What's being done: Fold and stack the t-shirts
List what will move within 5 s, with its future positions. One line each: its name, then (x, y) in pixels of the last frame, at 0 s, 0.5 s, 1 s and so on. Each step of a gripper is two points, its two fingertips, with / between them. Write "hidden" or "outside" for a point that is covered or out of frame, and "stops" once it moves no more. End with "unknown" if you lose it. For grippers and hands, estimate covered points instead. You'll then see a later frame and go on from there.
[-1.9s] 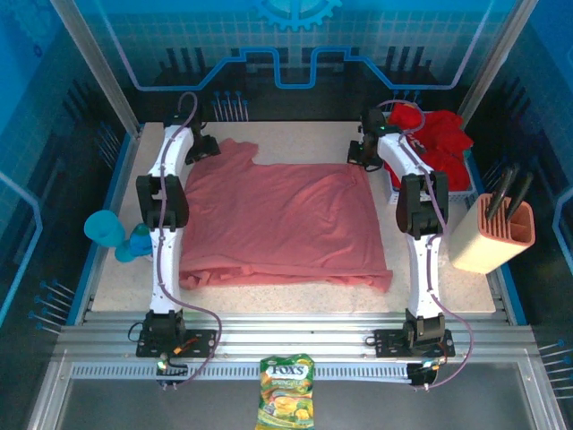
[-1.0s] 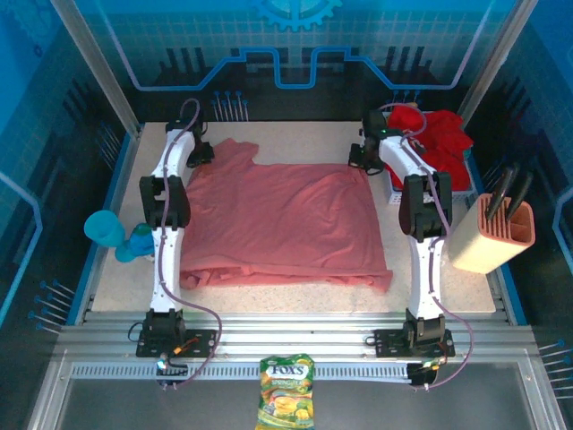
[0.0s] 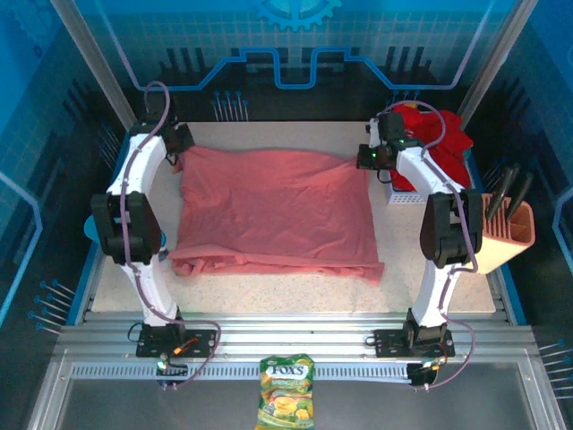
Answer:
dusty pink t-shirt: (276, 212) (276, 226) stops
robot's left gripper: (181, 145)/(181, 145) (188, 168)/(188, 168) (180, 190)/(194, 188) (182, 156)/(200, 154) (216, 166)/(234, 163) (223, 174)/(236, 170) (227, 173)/(230, 173) (218, 164)/(218, 164) (216, 176)/(216, 176) stops
robot's right gripper: (361, 161)/(361, 161) (367, 186)/(367, 186) (366, 205)/(375, 207) (351, 193)/(379, 196) (349, 194)/(376, 197) (349, 195)/(377, 197) (351, 194)/(379, 197) (359, 194)/(376, 197) (367, 205)/(374, 207) (362, 203)/(368, 205) (363, 202)/(363, 202)

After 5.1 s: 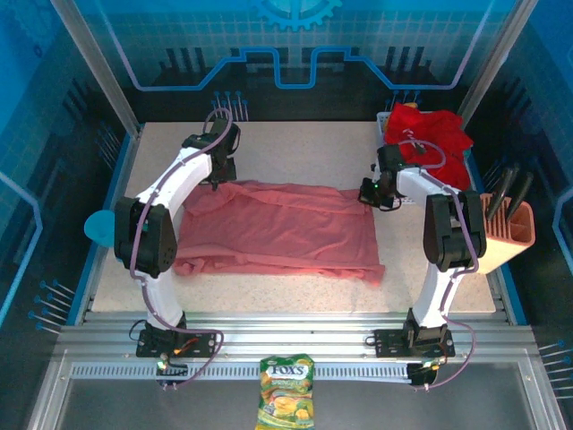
robot's left gripper: (216, 178)/(217, 178) (213, 195)/(213, 195) (206, 221)/(206, 221) (205, 223)/(205, 223) (199, 232)/(228, 230) (181, 194)/(202, 189) (177, 195)/(192, 188) (175, 199)/(189, 191) (174, 197)/(183, 192) (177, 202)/(185, 197) (183, 201)/(185, 199)
robot's right gripper: (363, 202)/(363, 202) (361, 194)/(362, 194) (369, 216)/(370, 216) (372, 223)/(377, 224) (363, 215)/(384, 221) (354, 200)/(380, 205) (359, 192)/(376, 195) (376, 196)/(399, 202) (360, 199)/(377, 205) (359, 195)/(373, 200) (365, 197)/(367, 198)

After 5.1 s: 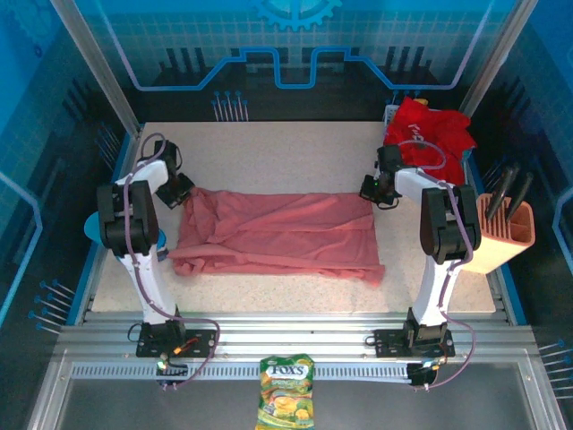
dusty pink t-shirt: (277, 234) (286, 233) (290, 233) (290, 233) (290, 233) (289, 232) (287, 231) stops
robot's left gripper: (184, 200)/(184, 200) (175, 198)/(175, 198) (180, 186)/(187, 180) (193, 194)/(199, 188) (193, 193)/(197, 189) (195, 189)/(195, 189) (186, 185)/(186, 185) (175, 175)/(176, 174) (181, 188)/(192, 180) (195, 208)/(208, 199) (190, 238)/(203, 230)
robot's right gripper: (366, 197)/(367, 197) (379, 200)/(380, 200) (385, 200)/(386, 200) (384, 200)/(384, 200) (384, 200)/(384, 200) (383, 200)/(384, 200) (384, 200)/(384, 200) (386, 196)/(387, 196) (369, 189)/(391, 196) (347, 212)/(375, 215) (356, 252)/(384, 256)

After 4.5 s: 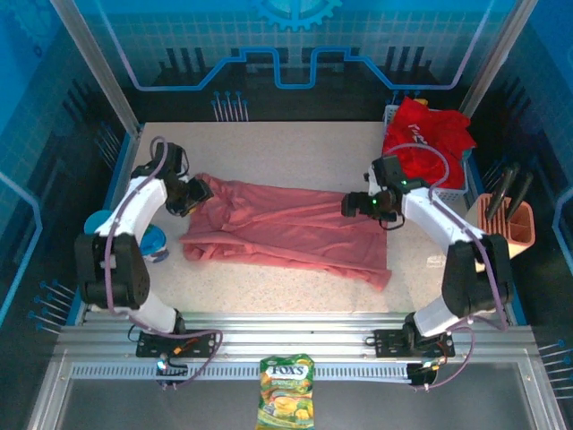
dusty pink t-shirt: (286, 228) (286, 228) (286, 228) (286, 228) (284, 223) (282, 218) (283, 212) stops
robot's left gripper: (195, 208)/(209, 199) (190, 238)/(203, 230) (200, 236)/(211, 229) (205, 249)/(218, 241) (223, 208)/(234, 202) (233, 190)/(241, 185) (230, 185)/(238, 180) (226, 214)/(235, 208) (231, 241)/(238, 235) (225, 241)/(235, 233) (227, 237)/(230, 235)
robot's right gripper: (347, 211)/(374, 214) (356, 252)/(384, 256) (365, 273)/(388, 277) (363, 280)/(383, 284) (365, 256)/(371, 257) (362, 236)/(368, 237) (364, 238)/(371, 240) (366, 241)/(393, 249) (364, 237)/(389, 248) (365, 241)/(384, 249) (370, 242)/(381, 246)

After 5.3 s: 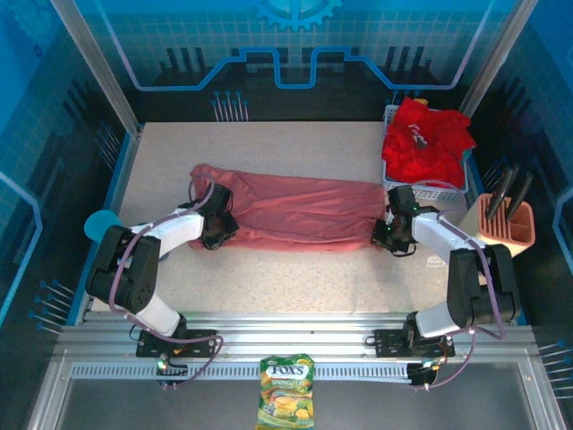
dusty pink t-shirt: (284, 211) (286, 211) (286, 224) (287, 232) stops
robot's left gripper: (228, 235)/(228, 235) (219, 230)/(219, 230) (223, 276)/(223, 276) (211, 261)/(229, 250) (206, 211)/(218, 203) (207, 188)/(215, 184) (206, 188)/(213, 184) (207, 193)/(214, 189) (208, 199)/(209, 198) (203, 219)/(204, 219) (194, 243)/(206, 236)
robot's right gripper: (375, 242)/(381, 245) (383, 241)/(384, 241) (398, 246)/(400, 247) (369, 233)/(401, 234) (359, 229)/(391, 230) (366, 230)/(396, 233) (366, 231)/(397, 234) (366, 231)/(396, 234) (367, 230)/(397, 234) (366, 232)/(396, 235) (361, 237)/(392, 238)

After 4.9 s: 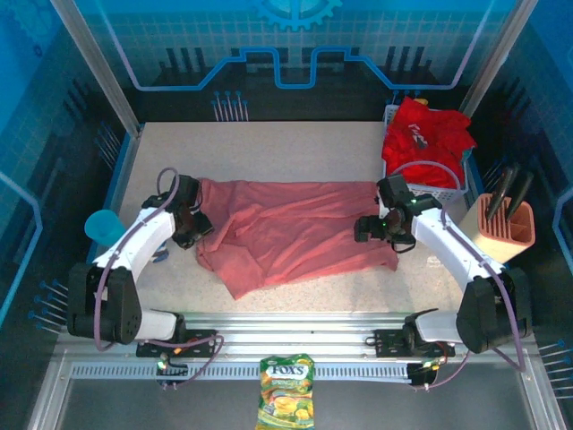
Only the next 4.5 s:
robot's left gripper: (194, 241)/(207, 233) (194, 246)/(198, 243) (195, 252)/(202, 248) (198, 248)/(198, 248) (192, 245)/(192, 245) (198, 269)/(198, 269) (188, 288)/(188, 288) (192, 285)/(192, 285) stops
robot's right gripper: (362, 236)/(393, 238) (362, 238)/(393, 239) (362, 238)/(393, 239) (361, 238)/(392, 239) (362, 239)/(393, 240) (355, 243)/(383, 245) (288, 233)/(311, 235) (243, 229)/(259, 231) (232, 233)/(248, 234) (241, 233)/(242, 233)

